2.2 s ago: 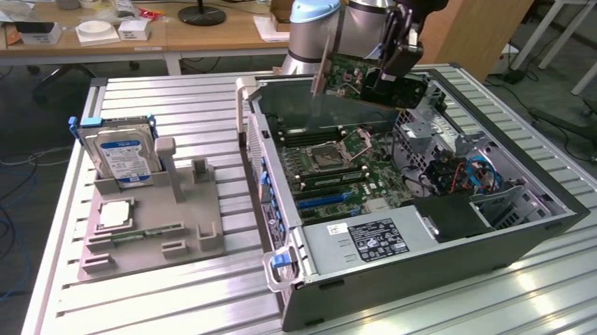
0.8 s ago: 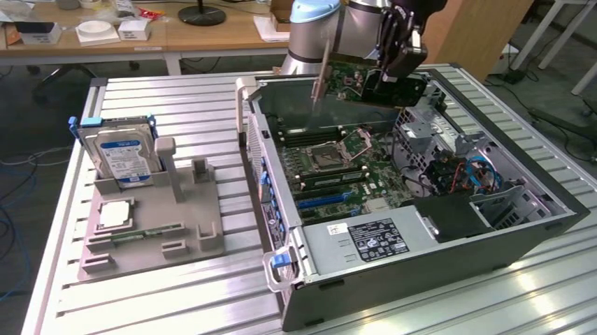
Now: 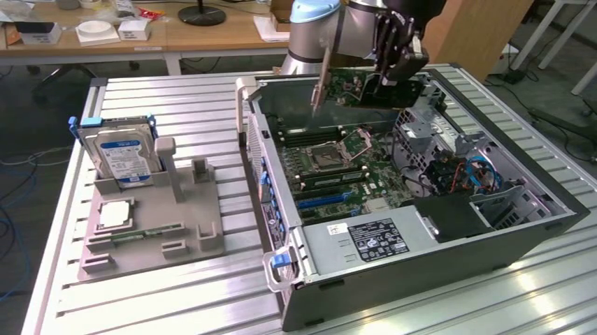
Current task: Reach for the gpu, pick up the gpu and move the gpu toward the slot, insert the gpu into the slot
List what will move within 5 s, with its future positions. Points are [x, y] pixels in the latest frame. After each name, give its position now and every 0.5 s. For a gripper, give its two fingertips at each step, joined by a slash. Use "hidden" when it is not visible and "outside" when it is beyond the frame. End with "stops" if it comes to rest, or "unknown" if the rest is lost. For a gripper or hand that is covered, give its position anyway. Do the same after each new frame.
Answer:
green graphics card: [367, 88] [365, 92] [364, 95] [363, 98] [362, 100] [361, 103] [360, 106] [359, 108] [359, 112] [359, 117] [359, 121]
gripper: [376, 90]/[379, 97] [374, 95]/[377, 101] [373, 99]/[376, 105] [372, 102]/[375, 108] [370, 102]/[373, 109] [367, 103]/[371, 110] [367, 106]/[370, 113] [365, 108]/[369, 115] [364, 112]/[369, 119] [365, 117]/[370, 124] [365, 119]/[369, 126]

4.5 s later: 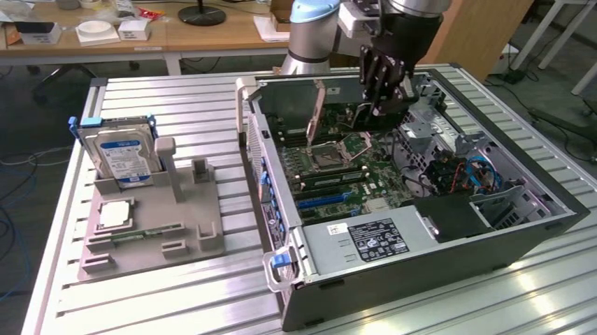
green graphics card: [359, 117] [359, 121] [358, 125] [358, 128] [353, 134] [348, 140] [346, 145] [345, 150] [344, 154] [342, 157] [341, 160]
gripper: [365, 117]/[370, 124] [365, 119]/[369, 126] [364, 123]/[368, 130] [365, 127]/[370, 134] [362, 131]/[366, 138] [355, 137]/[359, 145] [354, 142]/[358, 150] [352, 148]/[356, 156] [350, 152]/[354, 160] [349, 155]/[353, 163] [348, 158]/[352, 166]

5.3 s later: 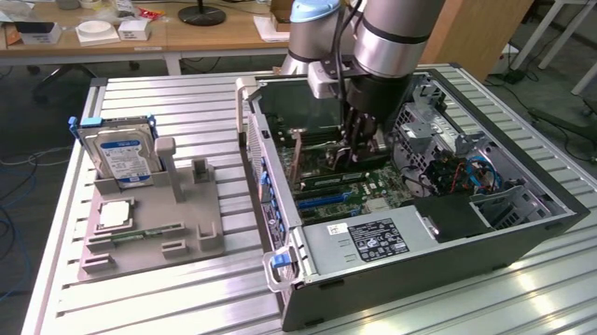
green graphics card: [340, 161] [339, 164] [338, 168] [336, 171] [335, 173] [334, 174] [333, 175] [333, 175] [333, 176] stops
gripper: [348, 159]/[351, 167] [346, 162]/[349, 170] [343, 165]/[346, 173] [341, 168]/[345, 176] [340, 170]/[344, 178] [340, 171]/[343, 178] [340, 171]/[343, 179] [339, 171]/[343, 179] [340, 173]/[343, 181] stops

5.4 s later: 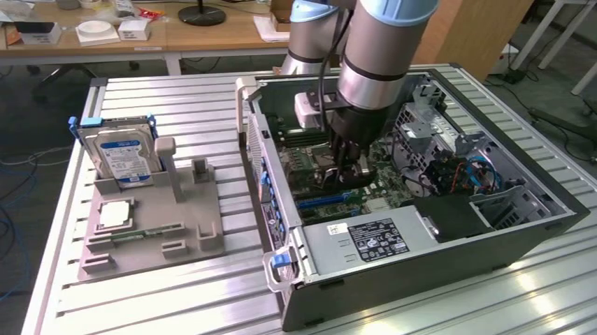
green graphics card: [329, 181] [328, 184] [327, 185] [326, 186] [325, 188] [324, 188] [323, 188] stops
gripper: [336, 178]/[339, 186] [335, 180]/[338, 188] [334, 182]/[337, 190] [333, 183]/[336, 191] [332, 184]/[335, 192] [331, 185]/[334, 192] [330, 185]/[333, 193] stops

